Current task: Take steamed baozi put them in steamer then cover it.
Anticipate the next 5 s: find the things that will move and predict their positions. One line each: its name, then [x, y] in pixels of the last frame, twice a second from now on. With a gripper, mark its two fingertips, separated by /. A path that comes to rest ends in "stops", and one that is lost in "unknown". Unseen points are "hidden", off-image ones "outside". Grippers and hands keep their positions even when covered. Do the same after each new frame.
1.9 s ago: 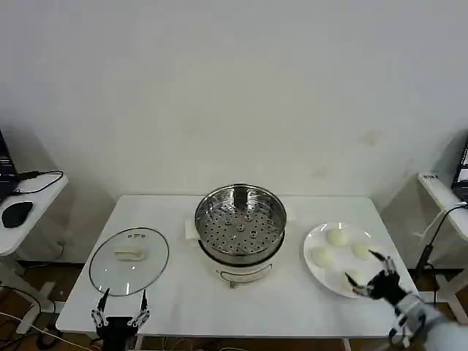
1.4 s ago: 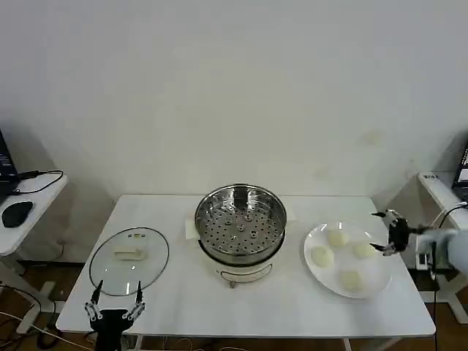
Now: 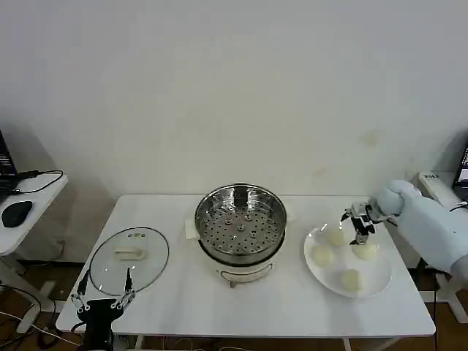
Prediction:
white baozi: [337, 237] [337, 229] [338, 221] [338, 213] [297, 202] [256, 192] [241, 197] [236, 205] stops
robot's left gripper: [93, 267]/[128, 266] [91, 268]/[127, 266] [91, 267]/[127, 265] [93, 267]/[128, 265] [92, 264]/[127, 262] [84, 262]/[120, 259] [79, 263]/[116, 260] [79, 263]/[115, 260] [81, 264]/[117, 260] [87, 260]/[123, 258] [98, 255]/[133, 255]
robot's right gripper: [345, 246]/[338, 226] [340, 246]/[335, 232] [342, 243]/[337, 231] [333, 207]/[328, 194] [290, 177]/[282, 163] [254, 197]/[241, 188] [246, 204]/[232, 199] [244, 210]/[230, 207] [248, 208]/[227, 204] [267, 188]/[245, 179] [338, 220]/[320, 202]

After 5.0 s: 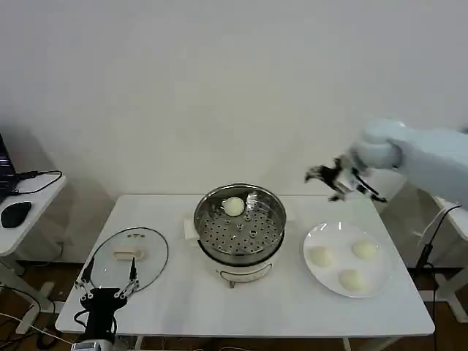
white baozi: [322, 256] [322, 256] [322, 256] [322, 256] [321, 255] [321, 249] [325, 206] [273, 190] [232, 208] [218, 220] [217, 226]
robot's left gripper: [98, 255]/[133, 255] [99, 258]/[134, 258] [101, 260]/[136, 260] [97, 260]/[132, 259] [97, 259]/[132, 258] [97, 259]/[132, 258] [98, 255]/[134, 255] [88, 254]/[124, 253] [82, 254]/[117, 251] stops
robot's right gripper: [338, 220]/[320, 202] [346, 259]/[334, 237] [338, 268]/[329, 246] [325, 267]/[317, 246] [323, 265]/[317, 250] [326, 253]/[321, 239] [316, 205]/[310, 189] [260, 204]/[254, 188] [223, 223]/[219, 207] [216, 231]/[214, 215] [216, 239]/[214, 216]

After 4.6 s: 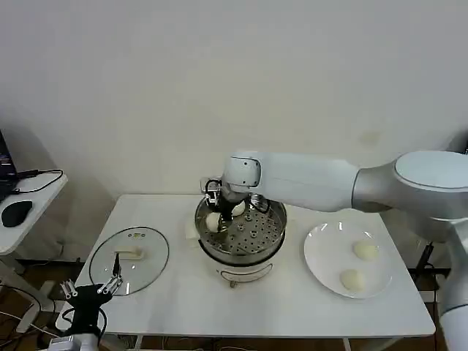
white baozi: [352, 280] [352, 280] [352, 280] [352, 280] [352, 280] [352, 280] [352, 280] [352, 280] [353, 274] [344, 241] [306, 200]
robot's left gripper: [82, 255]/[116, 251] [83, 255]/[117, 252] [86, 254]/[120, 251] [89, 254]/[123, 252] [95, 261]/[129, 259] [97, 266]/[130, 265] [94, 267]/[127, 265] [93, 266]/[126, 264] [93, 267]/[126, 264] [91, 265]/[124, 263] [84, 264]/[118, 261]
robot's right gripper: [217, 232]/[215, 217] [215, 238]/[213, 216] [226, 224]/[222, 201] [303, 211]/[294, 187] [358, 255]/[347, 231] [372, 291]/[361, 266] [365, 294]/[354, 270] [357, 293]/[349, 272] [356, 289]/[349, 271] [346, 242]/[341, 225] [299, 199]/[291, 181]

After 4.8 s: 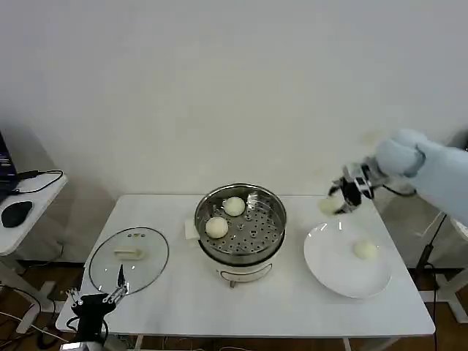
white baozi: [330, 205] [270, 192] [254, 216] [245, 234] [246, 241] stops
robot's left gripper: [87, 264]/[120, 262] [81, 265]/[115, 261] [77, 267]/[112, 263] [78, 267]/[113, 262] [78, 267]/[112, 263] [78, 266]/[112, 262] [79, 266]/[114, 262] [84, 262]/[117, 259] [92, 260]/[124, 258] [90, 262]/[123, 261] [86, 264]/[119, 262]
robot's right gripper: [323, 206]/[316, 188] [266, 207]/[255, 190] [253, 231]/[237, 220] [254, 243]/[236, 234] [256, 251]/[238, 243] [259, 252]/[236, 242] [258, 232]/[235, 220] [289, 202]/[270, 185] [363, 225]/[349, 204] [384, 255]/[373, 233] [374, 262]/[365, 240]

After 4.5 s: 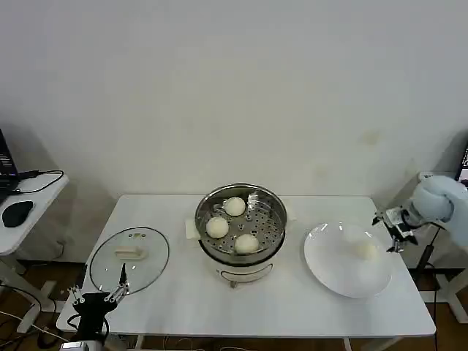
white baozi: [365, 250] [365, 250] [365, 250] [364, 250] [365, 241] [346, 211] [304, 192] [269, 195] [258, 210] [257, 218] [259, 221]
robot's right gripper: [384, 255]/[373, 233] [374, 262]/[365, 240] [368, 262]/[359, 242] [367, 260]/[362, 244] [368, 254]/[363, 239] [349, 216]/[343, 200] [295, 197]/[290, 180] [260, 206]/[257, 189] [257, 222]/[256, 206] [257, 230]/[257, 214] [258, 232]/[258, 210]

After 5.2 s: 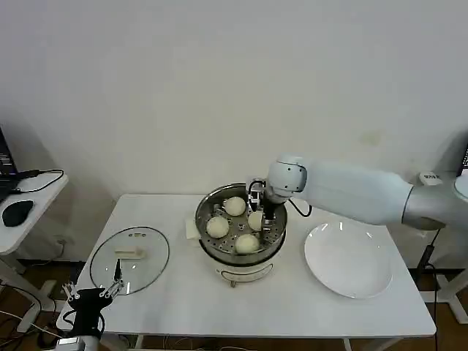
robot's left gripper: [84, 258]/[117, 256] [85, 258]/[119, 256] [84, 256]/[118, 254] [89, 261]/[122, 259] [82, 255]/[115, 257] [102, 244]/[124, 256] [118, 244]/[127, 259] [125, 240]/[130, 256] [128, 238]/[131, 250] [132, 243]/[132, 243] [132, 242]/[132, 242]
robot's right gripper: [259, 229]/[258, 207] [263, 215]/[264, 192] [264, 197]/[269, 172] [276, 163]/[293, 139] [337, 180]/[365, 171] [389, 242]/[420, 242] [406, 260]/[441, 263] [411, 264]/[446, 267] stops

